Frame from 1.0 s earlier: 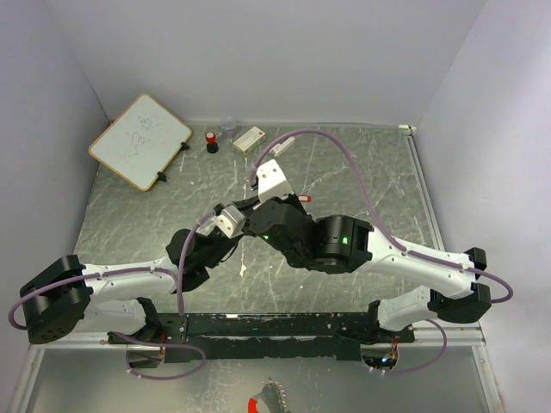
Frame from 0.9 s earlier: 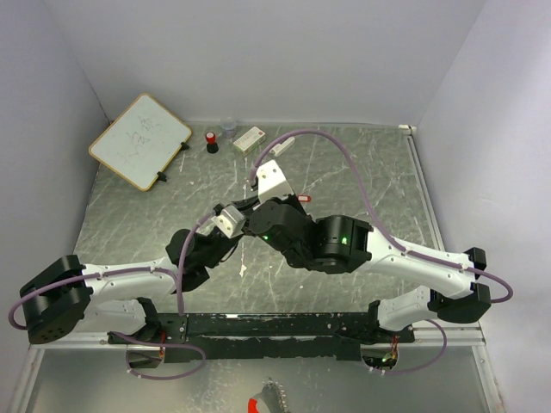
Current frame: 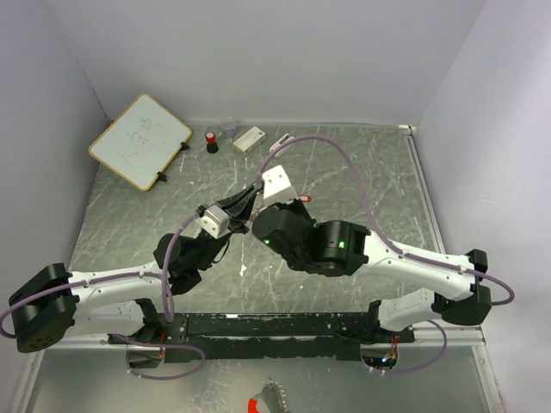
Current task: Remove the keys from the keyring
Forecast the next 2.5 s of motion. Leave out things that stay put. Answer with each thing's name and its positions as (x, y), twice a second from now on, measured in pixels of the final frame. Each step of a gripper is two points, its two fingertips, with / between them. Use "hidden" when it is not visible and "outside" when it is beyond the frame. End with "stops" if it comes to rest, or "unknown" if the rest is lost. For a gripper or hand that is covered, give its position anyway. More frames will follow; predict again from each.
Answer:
metal keyring with keys: (257, 207) (255, 214) (253, 221) stops
robot's left gripper: (259, 185)/(259, 185) (253, 190)/(253, 190) (252, 205)/(252, 205) (258, 195)/(258, 195) (252, 199)/(262, 203) (240, 189)/(260, 195)
robot's right gripper: (287, 201)/(288, 200) (317, 171)/(319, 171) (308, 188)/(309, 188) (316, 213)/(317, 213) (311, 216)/(321, 215) (316, 207)/(331, 205)

